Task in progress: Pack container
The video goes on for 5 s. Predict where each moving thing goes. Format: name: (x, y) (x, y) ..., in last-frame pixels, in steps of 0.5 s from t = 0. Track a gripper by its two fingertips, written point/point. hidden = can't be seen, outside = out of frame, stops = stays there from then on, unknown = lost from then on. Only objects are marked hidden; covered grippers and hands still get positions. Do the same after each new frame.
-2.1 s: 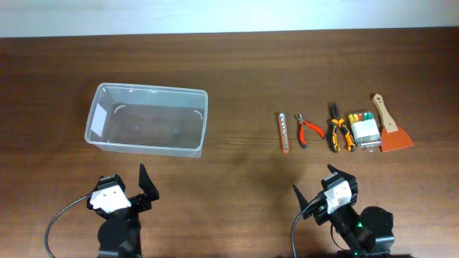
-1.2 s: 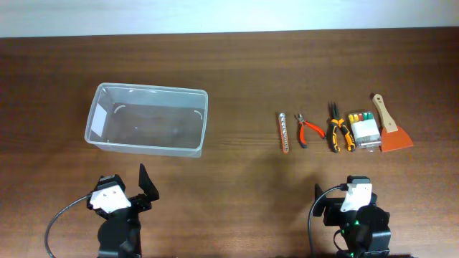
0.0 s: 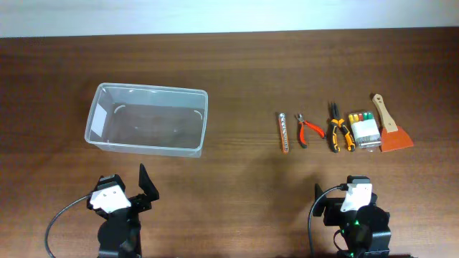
clear plastic container: (147, 120) (147, 120) (147, 120) (147, 120) (147, 120) (147, 120) (147, 120) (147, 120) (147, 120) (162, 123) (178, 126)
robot's right gripper: (317, 186)/(352, 185) (317, 183)/(352, 182) (295, 182)/(315, 163) (311, 135)/(346, 125) (293, 84)/(328, 88) (366, 69)/(404, 77) (379, 95)/(408, 105) (278, 101)/(300, 102) (190, 120)/(213, 111) (202, 133)/(219, 128) (233, 134)/(249, 132)

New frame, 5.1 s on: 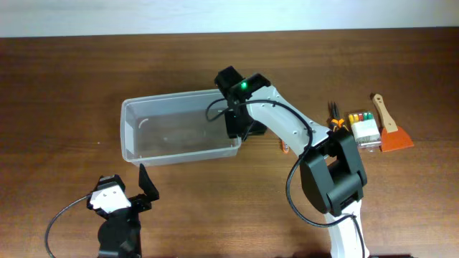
orange scraper with wooden handle: (392, 128) (392, 128) (392, 128) (392, 128) (392, 128) (392, 128) (391, 128) (389, 129) (376, 113) (343, 57) (248, 98)
clear pack of coloured screwdrivers: (364, 130) (364, 130) (364, 130) (364, 130) (364, 130) (364, 130) (364, 130) (364, 131) (360, 128) (348, 120) (348, 120)
robot's right gripper: (236, 136)/(251, 134) (231, 122)/(252, 120) (363, 40)/(406, 44) (391, 106)/(418, 115) (384, 107)/(409, 112) (381, 107)/(402, 108) (376, 125)/(398, 123) (380, 129)/(393, 128) (379, 117)/(387, 118) (331, 50)/(339, 49) (210, 94)/(214, 87)

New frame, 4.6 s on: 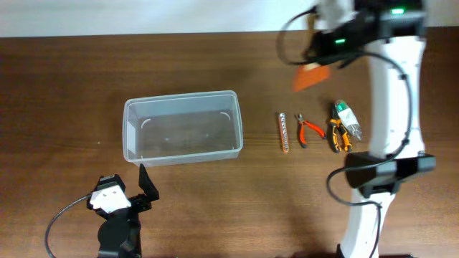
orange scraper with wooden handle: (311, 61) (232, 107) (202, 127) stops
clear pack of coloured screwdrivers: (348, 120) (348, 120) (348, 120) (348, 120) (348, 120) (349, 120) (350, 120) (354, 118) (349, 92) hidden (226, 125)
robot's right gripper: (306, 54)/(313, 52) (195, 105)/(198, 98) (200, 129)/(209, 99) (216, 66)/(247, 39) (344, 82)/(379, 87) (341, 123)/(371, 126) (342, 122)/(361, 124) (350, 121)/(355, 122) (346, 94)/(351, 95) (231, 83)/(236, 78) (217, 132)/(222, 118)

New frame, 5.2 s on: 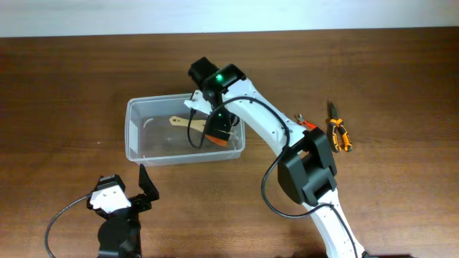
yellow and black long-nose pliers: (339, 129) (339, 129) (339, 129) (339, 129) (339, 129) (339, 129) (340, 122) (319, 93) (201, 100) (198, 127) (195, 126)
robot's right gripper: (219, 136)/(230, 107) (260, 42)/(299, 23) (319, 103)/(350, 108) (344, 132)/(367, 136) (343, 132)/(363, 136) (338, 141)/(357, 143) (344, 142)/(347, 143) (340, 85)/(342, 85) (217, 100)/(218, 98) (212, 121)/(212, 111) (207, 87)/(227, 58)

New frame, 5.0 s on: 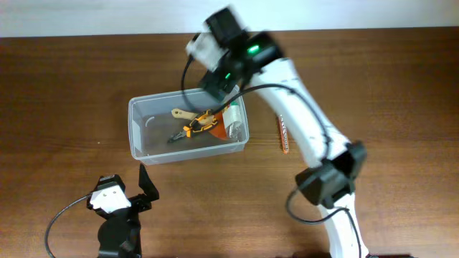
small red-handled cutters: hidden (309, 130) (309, 130) (306, 130) (306, 128) (249, 84) (199, 105) (173, 135) (163, 141) stops
robot's right gripper: (207, 87)/(227, 58) (311, 71)/(344, 73) (307, 128)/(331, 127) (309, 133)/(319, 131) (314, 132)/(314, 132) (285, 75)/(285, 75) (191, 110)/(191, 110) (173, 133)/(171, 117) (209, 91)/(234, 65) (300, 89)/(328, 94) (277, 131)/(295, 129)

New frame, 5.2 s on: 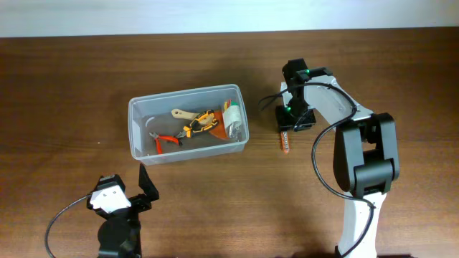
orange rail of metal sockets: (283, 133) (289, 126) (220, 89) (196, 118) (195, 129) stops
robot's right gripper: (281, 132)/(294, 131) (287, 132)/(291, 131) (222, 78)/(223, 77) (189, 127)/(189, 125) (189, 128)/(199, 99) (155, 99)/(182, 69) (206, 67)/(241, 45) (332, 122)/(385, 80) (310, 198)/(346, 172) (294, 191)/(325, 172) (295, 190)/(326, 172)

